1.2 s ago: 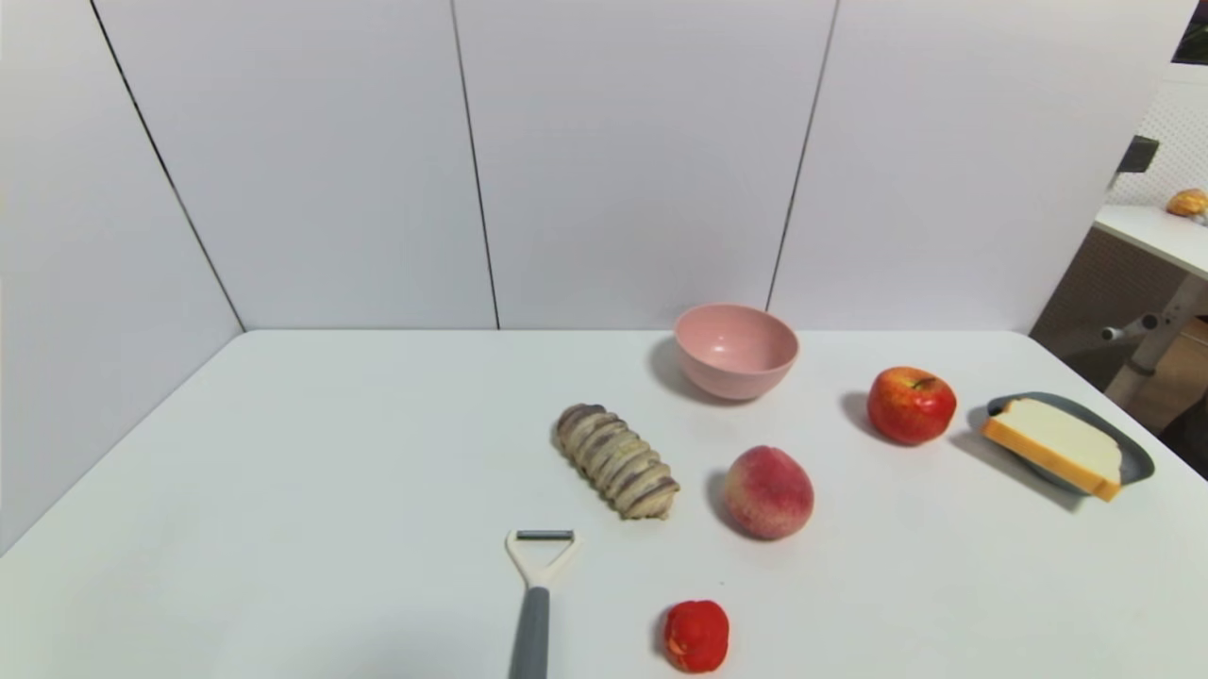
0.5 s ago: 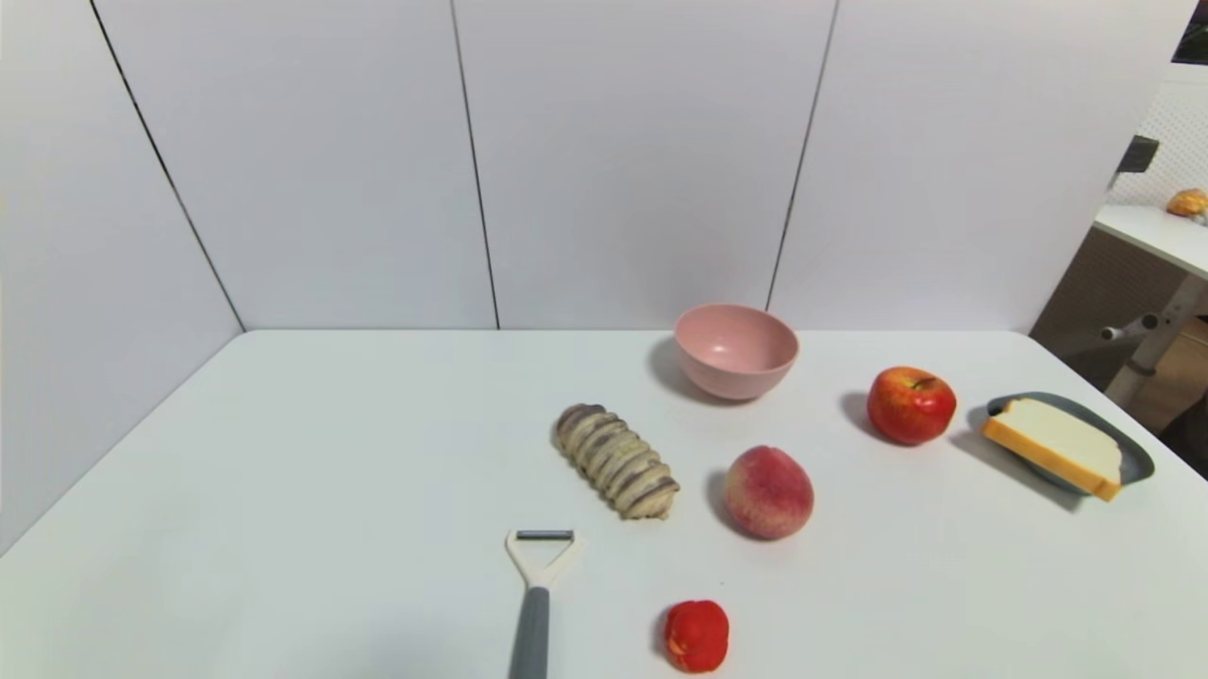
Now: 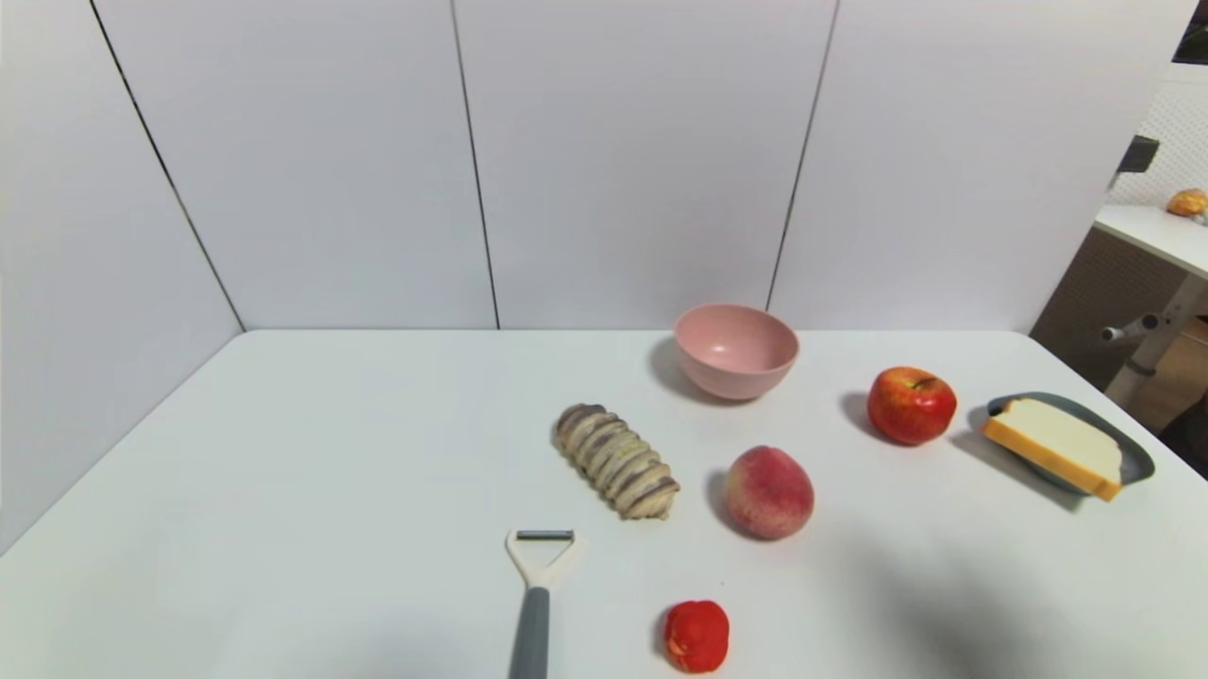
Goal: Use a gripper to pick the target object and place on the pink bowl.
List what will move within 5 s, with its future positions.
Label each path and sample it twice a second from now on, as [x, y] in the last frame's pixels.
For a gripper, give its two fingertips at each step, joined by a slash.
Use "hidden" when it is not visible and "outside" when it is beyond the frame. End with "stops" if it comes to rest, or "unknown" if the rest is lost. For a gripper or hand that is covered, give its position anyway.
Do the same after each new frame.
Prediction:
robot's right gripper: outside [1120, 326]/outside [1054, 413]/[1161, 372] [1012, 420]/[1113, 374] [1012, 450]/[1109, 397] [1049, 456]/[1152, 392] [1031, 517]/[1117, 444] [1001, 494]/[1081, 423] [1008, 499]/[1085, 430] [1012, 498]/[1090, 431] [1011, 489]/[1089, 423]

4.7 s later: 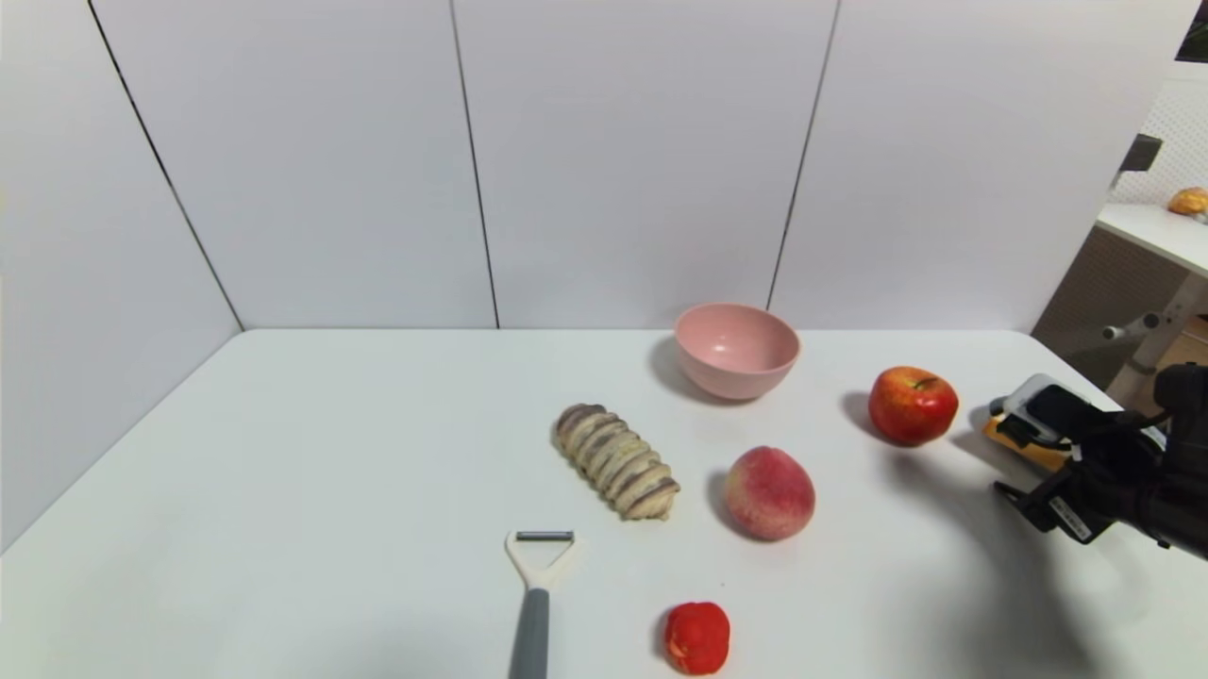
slice of bread: [1053, 447] [1053, 447] [1056, 426] [1002, 395] [910, 358] [819, 320] [778, 321] [751, 330] [735, 339] [737, 349] [738, 355]
robot's right gripper: [1013, 497]/[1090, 430] [1021, 476]/[1079, 428] [1050, 443]/[1052, 441] [1066, 408]/[1069, 406] [1023, 303]/[1027, 302] [828, 308]/[831, 307] [754, 285]/[756, 284] [755, 315]/[756, 313] [736, 328]/[765, 301] [765, 314]/[818, 268] [967, 418]/[1046, 360]

